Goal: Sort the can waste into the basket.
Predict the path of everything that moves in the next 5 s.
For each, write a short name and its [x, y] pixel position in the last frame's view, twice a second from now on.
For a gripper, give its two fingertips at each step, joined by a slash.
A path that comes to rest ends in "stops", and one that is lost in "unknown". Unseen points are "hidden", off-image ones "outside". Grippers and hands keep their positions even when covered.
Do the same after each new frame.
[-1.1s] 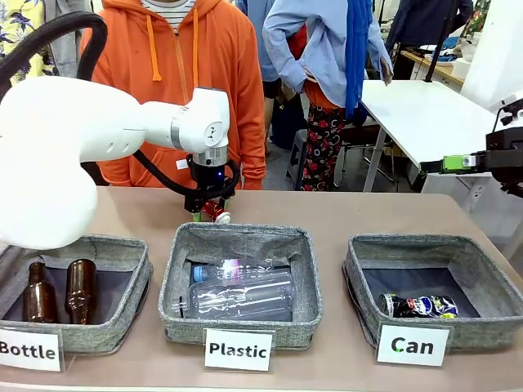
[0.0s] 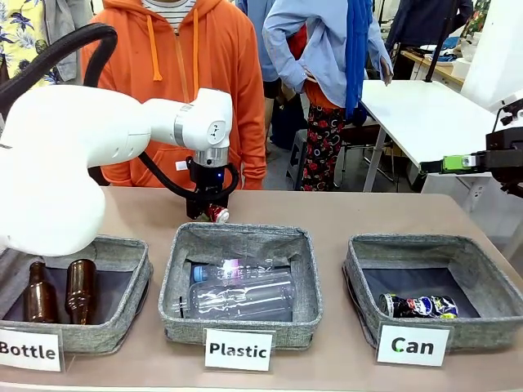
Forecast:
crushed red soda can: [214, 211] [217, 192] [186, 194] [161, 210] [154, 213] [192, 200] [314, 219] [425, 244] [417, 255] [409, 267] [406, 271]
robot's left gripper: [207, 225]/[207, 225] [212, 205]/[212, 205] [195, 207]/[195, 207] [180, 235]/[180, 235] [167, 233]/[167, 233] [200, 224]/[200, 224] [363, 217]/[363, 217] [435, 262]/[435, 262] [439, 264]/[423, 239] [440, 267]/[422, 235] [443, 259]/[424, 226]
robot's right gripper: [420, 169]/[442, 163] [420, 169]/[442, 163] [420, 169]/[442, 163] [420, 169]/[442, 163] [420, 169]/[442, 163] [444, 167]/[468, 161] outside outside stops

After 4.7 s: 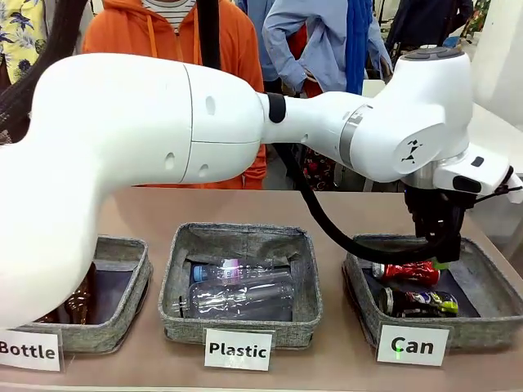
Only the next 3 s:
robot's left gripper: [440, 265]/[425, 238] [440, 252]/[420, 219] [384, 228]/[365, 203] [246, 187]/[245, 188] [141, 153]/[158, 186] [105, 167]/[121, 201] [107, 161]/[123, 196]
robot's right gripper: outside outside outside [421, 135]/[407, 131] [353, 175]/[342, 153] [394, 178]/[403, 132] [376, 187]/[382, 143]

